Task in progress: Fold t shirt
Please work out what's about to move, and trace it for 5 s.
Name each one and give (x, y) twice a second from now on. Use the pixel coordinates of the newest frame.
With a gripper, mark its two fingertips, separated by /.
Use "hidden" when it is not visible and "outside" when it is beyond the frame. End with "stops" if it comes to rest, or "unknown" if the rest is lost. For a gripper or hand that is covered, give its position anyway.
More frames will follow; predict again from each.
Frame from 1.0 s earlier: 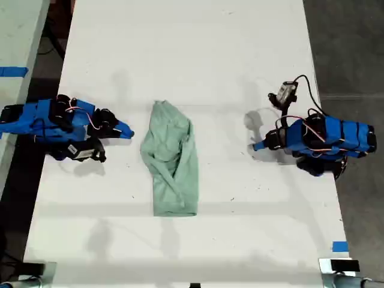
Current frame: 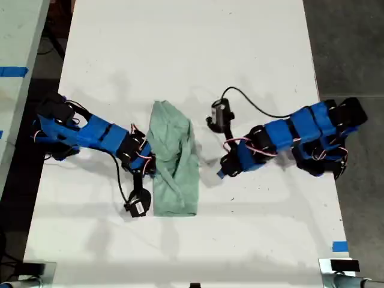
green t-shirt: (172, 161) (171, 161) (170, 161) (169, 168) (169, 143) (171, 134) (171, 132) stops
robot's left gripper: (151, 178)/(155, 178) (164, 205)/(172, 207) (157, 207)/(165, 208) (160, 213)/(160, 213) (162, 143)/(163, 143) (153, 111)/(153, 111) (147, 116)/(163, 117) (120, 83)/(127, 77) (126, 132)/(126, 131) (132, 138)/(132, 138) (132, 138)/(132, 137)
robot's right gripper: (215, 176)/(217, 175) (196, 197)/(206, 190) (188, 204)/(198, 197) (185, 208)/(186, 207) (166, 138)/(167, 137) (187, 107)/(188, 107) (194, 111)/(207, 105) (237, 95)/(250, 93) (258, 147)/(264, 146) (255, 153)/(259, 152) (255, 153)/(257, 153)

